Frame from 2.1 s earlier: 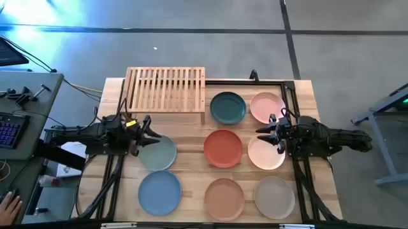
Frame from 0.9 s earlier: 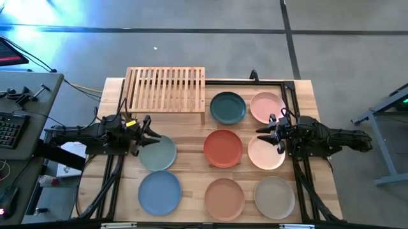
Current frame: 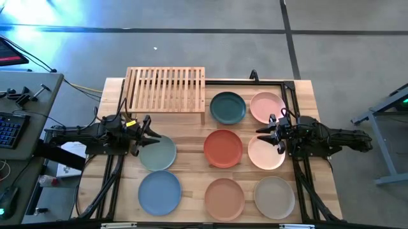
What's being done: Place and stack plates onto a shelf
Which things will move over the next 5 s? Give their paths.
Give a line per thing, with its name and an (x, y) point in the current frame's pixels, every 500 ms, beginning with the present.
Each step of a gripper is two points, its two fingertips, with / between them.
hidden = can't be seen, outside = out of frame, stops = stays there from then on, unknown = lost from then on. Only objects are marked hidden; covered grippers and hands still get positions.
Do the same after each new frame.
robot's left gripper: (161, 138)/(160, 142) (163, 132)/(162, 136) (163, 131)/(162, 133) (163, 131)/(162, 132) (163, 128)/(163, 129) (162, 120)/(162, 120) (151, 105)/(150, 106) (148, 96)/(147, 98) (155, 97)/(155, 99) (159, 107)/(159, 109) (163, 114)/(163, 116)
robot's right gripper: (257, 137)/(256, 133) (257, 137)/(256, 132) (257, 137)/(256, 132) (257, 137)/(256, 132) (257, 132)/(256, 128) (258, 126)/(257, 123) (274, 109)/(274, 104) (266, 99)/(268, 94) (249, 100)/(251, 95) (236, 112)/(237, 107) (229, 118)/(229, 113)

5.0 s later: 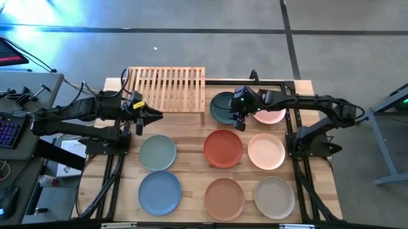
dark green plate: (228, 107) (228, 107) (228, 107) (228, 107) (228, 107) (228, 107) (230, 105) (232, 97) (232, 78) (219, 59) (204, 65)
robot's right gripper: (228, 119)/(229, 114) (228, 127)/(228, 122) (229, 125)/(229, 120) (229, 125)/(230, 121) (229, 126)/(230, 121) (230, 124)/(230, 123) (228, 119)/(228, 119) (228, 112)/(228, 112) (228, 95)/(228, 95) (216, 77)/(216, 77) (202, 85)/(202, 85)

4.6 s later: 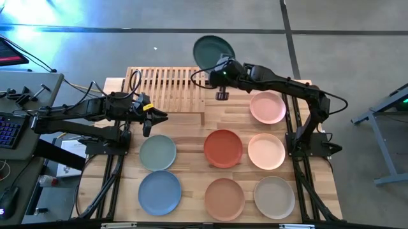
dark green plate: (214, 54) (200, 69) (188, 83) (187, 90) stops
robot's left gripper: (168, 115)/(168, 118) (168, 115)/(168, 118) (168, 114)/(168, 117) (168, 114)/(169, 117) (168, 114)/(168, 117) (168, 114)/(169, 117) (168, 114)/(168, 117) (168, 114)/(168, 117) (168, 114)/(168, 117) (167, 126)/(167, 128) (165, 152)/(165, 155)
robot's right gripper: (212, 76)/(212, 76) (200, 89)/(200, 89) (196, 103)/(196, 103) (196, 105)/(196, 105) (196, 106)/(196, 106) (197, 106)/(196, 105) (197, 106)/(196, 103) (196, 105)/(195, 102) (197, 104)/(195, 101) (204, 101)/(204, 97) (211, 118)/(211, 114)

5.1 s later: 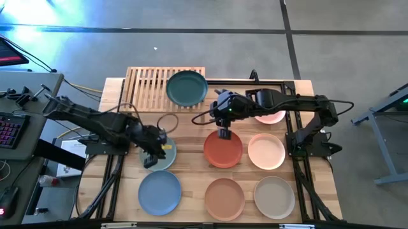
blue plate: (159, 193) (159, 193) (159, 193) (160, 193) (161, 193) (168, 192) (176, 192) (181, 178) (184, 147) (185, 111) (185, 86)
robot's left gripper: (166, 155)/(166, 159) (166, 168)/(166, 172) (171, 173)/(170, 176) (174, 171)/(173, 175) (173, 173)/(172, 176) (175, 177)/(175, 177) (176, 172)/(176, 172) (178, 158)/(178, 158) (176, 127)/(176, 127) (168, 98)/(168, 98) (165, 76)/(165, 76)
robot's right gripper: (210, 121)/(211, 117) (214, 124)/(214, 120) (215, 124)/(215, 121) (216, 125)/(216, 121) (216, 125)/(216, 121) (216, 125)/(216, 122) (220, 133)/(220, 130) (224, 145)/(224, 141) (225, 141)/(225, 138) (217, 118)/(218, 115) (216, 110)/(217, 106)

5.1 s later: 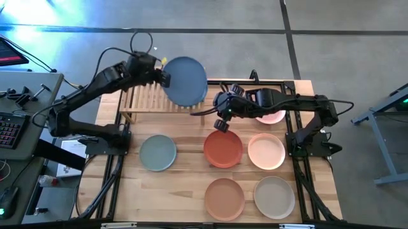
robot's left gripper: (165, 71)/(165, 71) (169, 70)/(169, 70) (168, 76)/(168, 76) (168, 77)/(168, 77) (167, 77)/(169, 77) (164, 74)/(166, 75) (175, 92)/(176, 93) (179, 112)/(180, 113) (180, 125)/(180, 126) stops
robot's right gripper: (216, 109)/(217, 106) (216, 106)/(218, 103) (219, 102)/(220, 99) (221, 100)/(223, 97) (221, 100)/(223, 97) (221, 100)/(223, 97) (235, 102)/(237, 100) (247, 112)/(249, 110) (256, 117)/(258, 116) (255, 119)/(257, 118) (254, 120)/(256, 119)

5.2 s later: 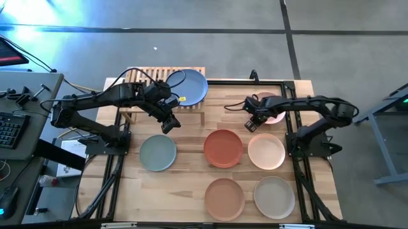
pink plate: (268, 107) (268, 108) (261, 94) (255, 81) (249, 67) (241, 69) (234, 71) (228, 84) (224, 92) (223, 93) (222, 96)
robot's left gripper: (180, 124)/(181, 126) (180, 124)/(181, 126) (180, 124)/(180, 126) (176, 124)/(177, 126) (173, 123)/(174, 125) (174, 123)/(176, 124) (181, 118)/(182, 119) (186, 106)/(188, 107) (193, 100)/(195, 101) (191, 87)/(193, 88) (191, 88)/(193, 88)
robot's right gripper: (255, 121)/(257, 119) (256, 122)/(256, 121) (255, 116)/(255, 116) (249, 105)/(249, 105) (242, 81)/(242, 81) (234, 70)/(234, 70) (235, 84)/(235, 84) (240, 103)/(240, 103) (239, 109)/(239, 109) stops

